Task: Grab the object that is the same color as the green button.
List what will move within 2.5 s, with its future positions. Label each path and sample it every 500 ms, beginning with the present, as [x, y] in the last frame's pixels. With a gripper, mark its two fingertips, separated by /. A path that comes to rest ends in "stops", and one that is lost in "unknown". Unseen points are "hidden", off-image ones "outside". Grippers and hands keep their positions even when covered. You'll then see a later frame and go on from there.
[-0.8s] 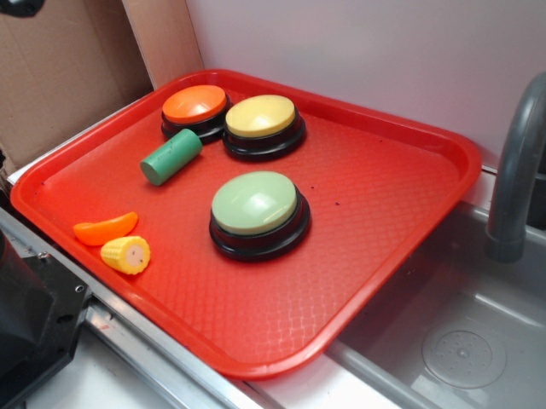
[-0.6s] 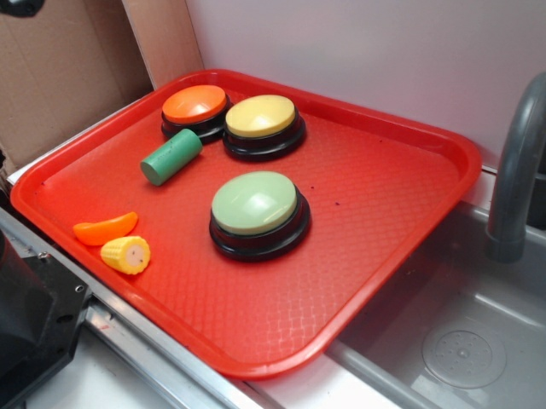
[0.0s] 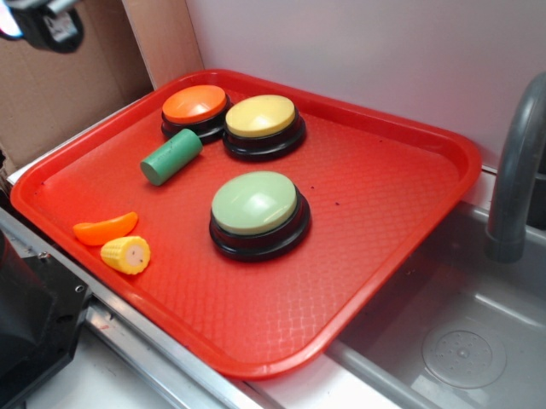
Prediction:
robot's right gripper: [30, 43]/[73, 52] [104, 94]/[150, 103] [148, 134]/[197, 144] [154, 149]/[201, 162] [156, 165]/[196, 175] [156, 160]/[189, 169]

